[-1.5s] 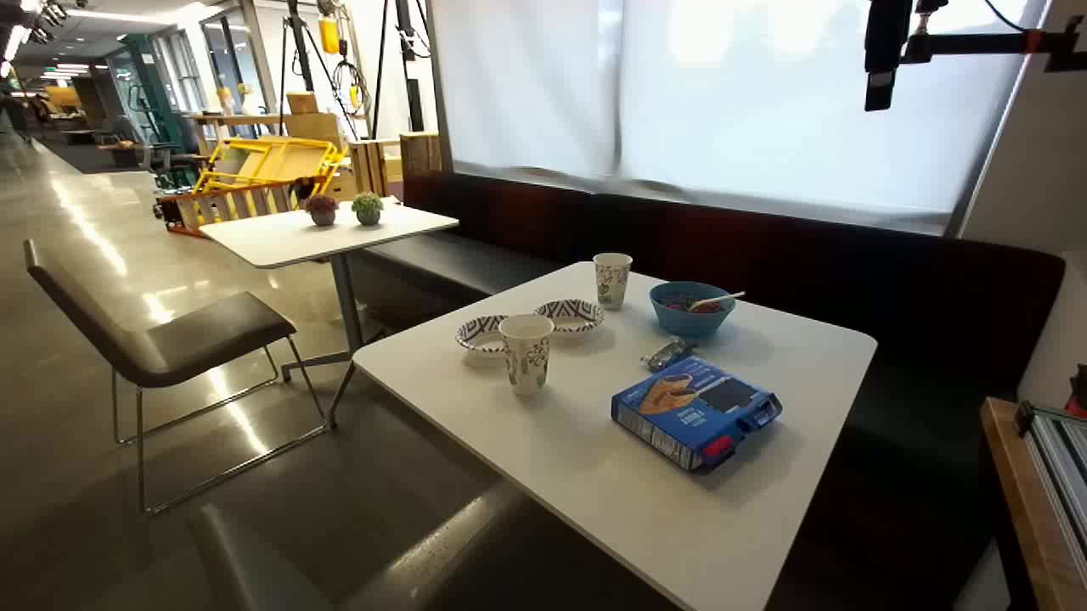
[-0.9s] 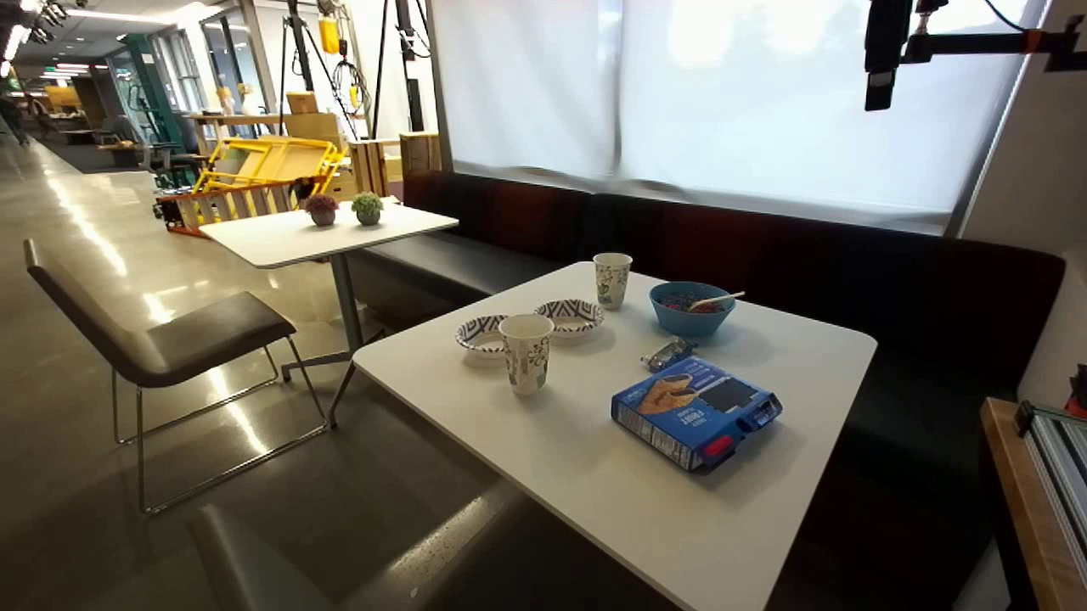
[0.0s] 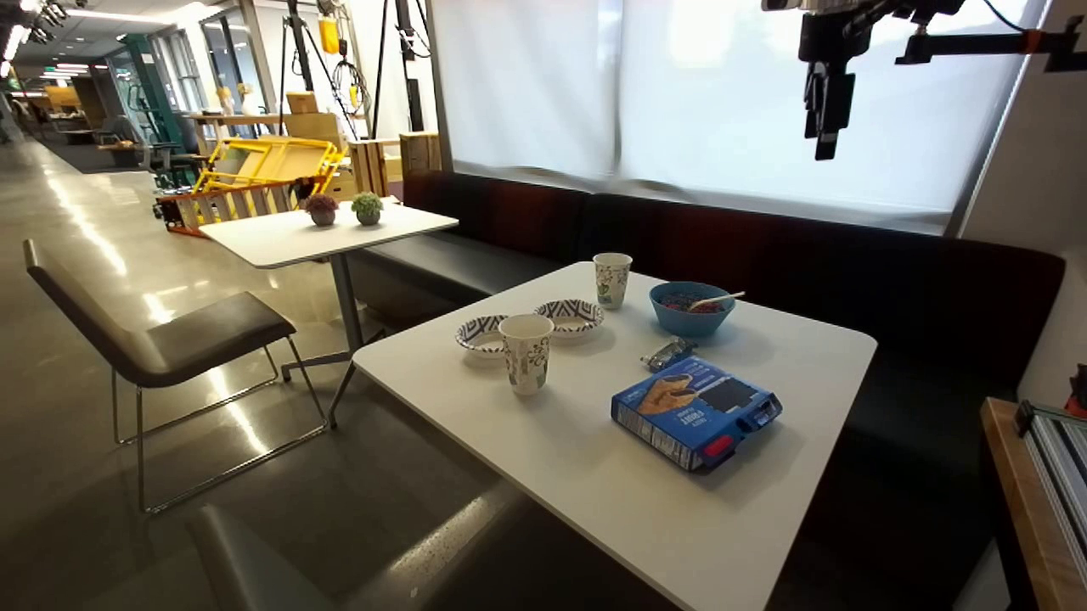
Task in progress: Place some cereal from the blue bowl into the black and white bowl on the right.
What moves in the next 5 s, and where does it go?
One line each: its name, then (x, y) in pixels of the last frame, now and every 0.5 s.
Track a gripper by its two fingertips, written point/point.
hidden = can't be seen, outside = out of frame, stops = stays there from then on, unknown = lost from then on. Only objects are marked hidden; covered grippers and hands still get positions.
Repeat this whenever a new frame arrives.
gripper: (813, 137)/(825, 158) (785, 153)/(794, 179) (776, 183)/(790, 201) (753, 197)/(761, 212) (750, 209)/(758, 225) (719, 237)/(728, 254) (699, 243)/(710, 261) (703, 263)/(712, 280) (709, 268)/(719, 287) (712, 282)/(721, 297) (710, 290)/(715, 299)

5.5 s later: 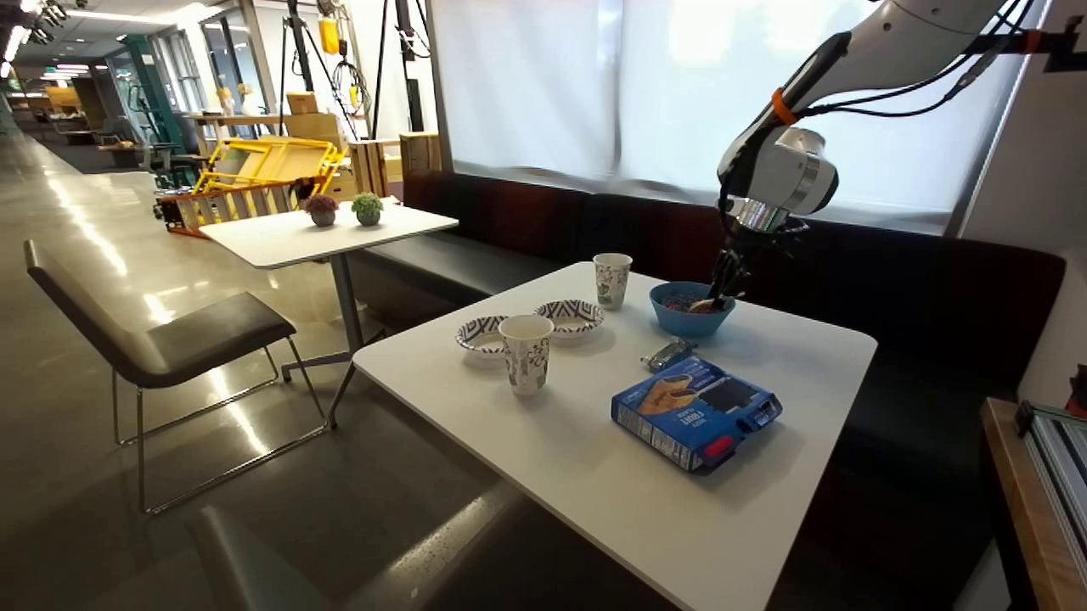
cream-colored spoon: (708, 304) (702, 302) (708, 294) (703, 290) (691, 274) (661, 268) (635, 269) (613, 278) (608, 280) (601, 280) (598, 293)
spoonful of colorful cereal: (690, 309) (685, 305) (690, 300) (685, 296) (674, 276) (646, 269) (621, 271) (597, 280) (593, 282) (587, 280) (585, 294)
gripper: (712, 300)/(717, 308) (710, 301)/(712, 304) (720, 292)/(722, 295) (714, 290)/(717, 293) (704, 273)/(707, 276) (679, 263)/(683, 266) (641, 270)/(643, 273) (625, 280)/(627, 284) (625, 279)/(627, 282) (618, 277)/(620, 281) (615, 291)/(617, 295)

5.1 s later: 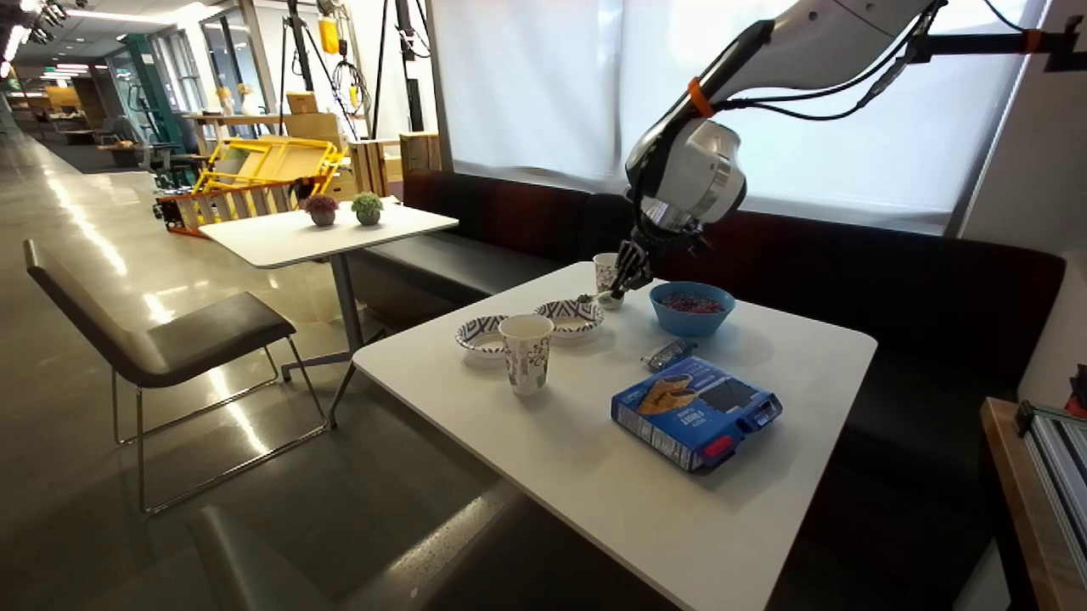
cream-colored spoon: (598, 297) (588, 295) (589, 295) (589, 296) (588, 293) (588, 288) (588, 284) (588, 280) (608, 256) (636, 230) (656, 216)
spoonful of colorful cereal: (584, 299) (576, 297) (577, 298) (576, 303) (574, 310) (572, 322) stops
gripper: (614, 294)/(616, 298) (604, 291)/(605, 295) (604, 289)/(606, 293) (602, 288)/(604, 293) (599, 283)/(602, 288) (599, 276)/(602, 281) (584, 282)/(588, 287) (586, 281)/(590, 286) (623, 242)/(626, 248) (649, 223)/(652, 229) (671, 214)/(673, 220)

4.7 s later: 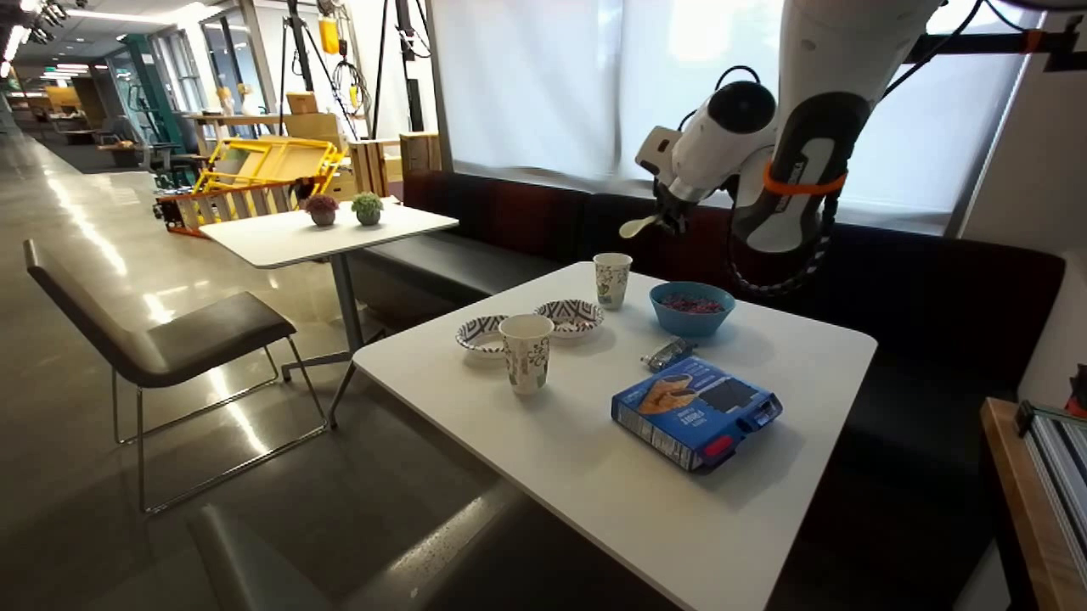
cream-colored spoon: (644, 224) (662, 211) (666, 220) (685, 255) (713, 266) (722, 249) (710, 268) (707, 284) (705, 292) (702, 298) (700, 305)
gripper: (656, 218)/(658, 224) (678, 210)/(679, 216) (679, 211)/(680, 217) (701, 255)/(703, 260) (732, 266)/(733, 271) (740, 245)/(740, 250) (724, 265)/(724, 270) (721, 280)/(722, 285) (726, 291)/(727, 296) (714, 297)/(715, 302) (704, 300)/(705, 306)

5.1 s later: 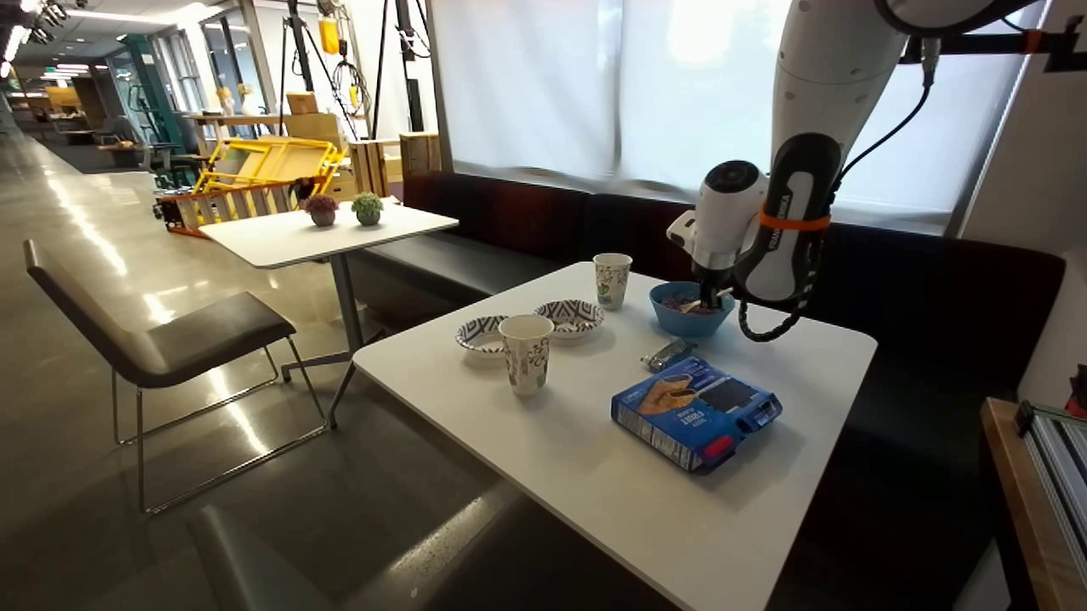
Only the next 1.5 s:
gripper: (703, 301)/(704, 307) (703, 292)/(707, 312) (716, 271)/(724, 305) (738, 267)/(740, 301)

